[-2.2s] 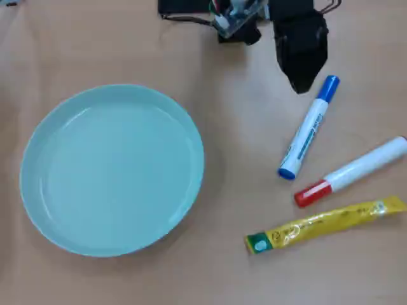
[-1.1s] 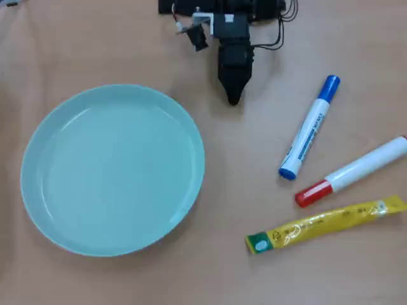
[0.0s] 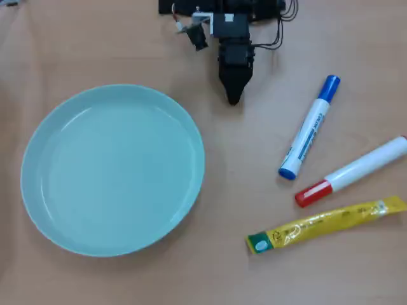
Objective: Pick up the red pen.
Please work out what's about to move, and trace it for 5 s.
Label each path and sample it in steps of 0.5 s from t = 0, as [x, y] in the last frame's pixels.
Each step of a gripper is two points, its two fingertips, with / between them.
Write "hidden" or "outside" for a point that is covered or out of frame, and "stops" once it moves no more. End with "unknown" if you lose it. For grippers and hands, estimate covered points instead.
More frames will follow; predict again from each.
gripper: [233, 103]/[233, 103] [234, 102]/[234, 102] [233, 98]/[233, 98] [233, 102]/[233, 102] [242, 101]/[242, 101] [277, 96]/[277, 96] [310, 96]/[308, 93] [345, 136]/[319, 110] [380, 158]/[344, 128] [392, 179]/[356, 150] [381, 186]/[352, 155]

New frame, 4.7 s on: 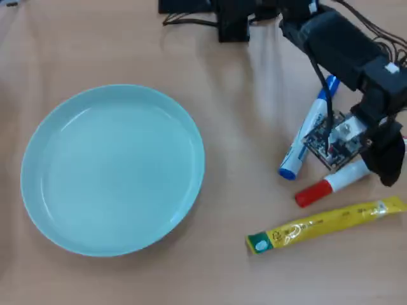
white marker with red cap: [352, 172] [352, 172] [352, 172] [349, 166] [352, 158] [351, 156] [355, 145] [359, 133] [354, 123] [335, 116] [291, 102]
gripper: [388, 181]/[354, 152] [378, 188]/[350, 157] [371, 193]/[345, 161] [353, 178]/[343, 165] [347, 170]/[345, 168] [346, 171]/[344, 168] [363, 184]/[361, 181] [359, 166]/[357, 164] [373, 137]/[371, 135] [349, 144]/[347, 143] [290, 133]/[289, 132]

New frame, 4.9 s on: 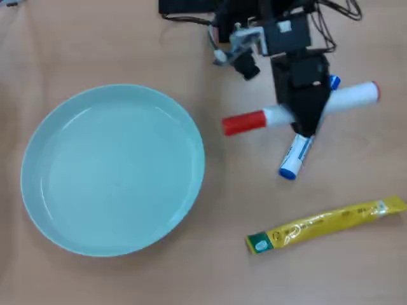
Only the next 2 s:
white marker with red cap: [301, 109] [247, 74] [232, 82] [231, 83] [230, 85]
gripper: [309, 140]/[308, 139] [247, 103]/[247, 102] [230, 104]/[231, 103] [227, 106]/[228, 105] [229, 101]/[229, 100]

